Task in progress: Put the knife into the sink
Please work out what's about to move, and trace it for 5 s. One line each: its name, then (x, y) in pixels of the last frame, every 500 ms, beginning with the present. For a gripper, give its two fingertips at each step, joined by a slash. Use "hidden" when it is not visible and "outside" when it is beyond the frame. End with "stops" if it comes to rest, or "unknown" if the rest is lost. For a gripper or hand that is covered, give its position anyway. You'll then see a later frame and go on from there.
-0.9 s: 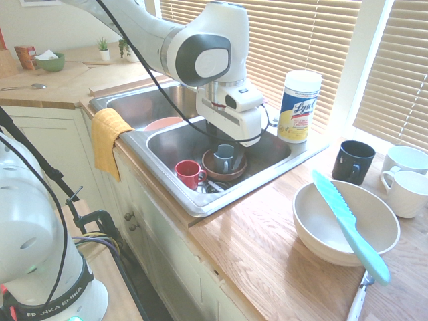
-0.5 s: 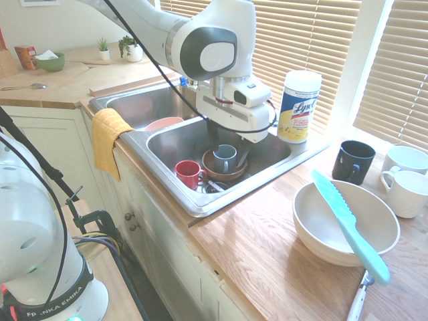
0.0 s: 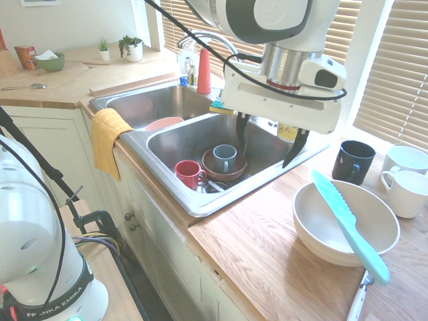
turquoise plastic knife: (348, 226) (348, 226) (348, 226) (348, 226) (348, 226) (345, 231) (342, 235) (347, 216) (353, 186) (328, 137) (256, 115)
gripper: (281, 163)/(245, 151) (338, 193)/(290, 186) (371, 219)/(326, 213) (362, 233)/(319, 226) (358, 239)/(319, 231) (350, 239)/(326, 234) (343, 242)/(335, 240) (351, 225)/(342, 223) (353, 190)/(344, 188) (329, 135)/(321, 134) (266, 121)/(261, 119)

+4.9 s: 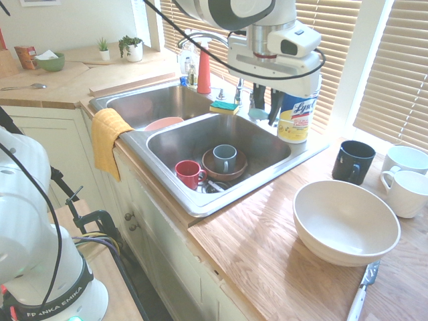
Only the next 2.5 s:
turquoise plastic knife: (257, 114) (245, 124) (234, 136) (231, 154) (228, 171) (227, 183)
gripper: (271, 121)/(266, 119) (246, 125)/(243, 123) (229, 138)/(226, 136) (222, 163)/(220, 161) (223, 182)/(221, 180) (222, 189)/(220, 186)

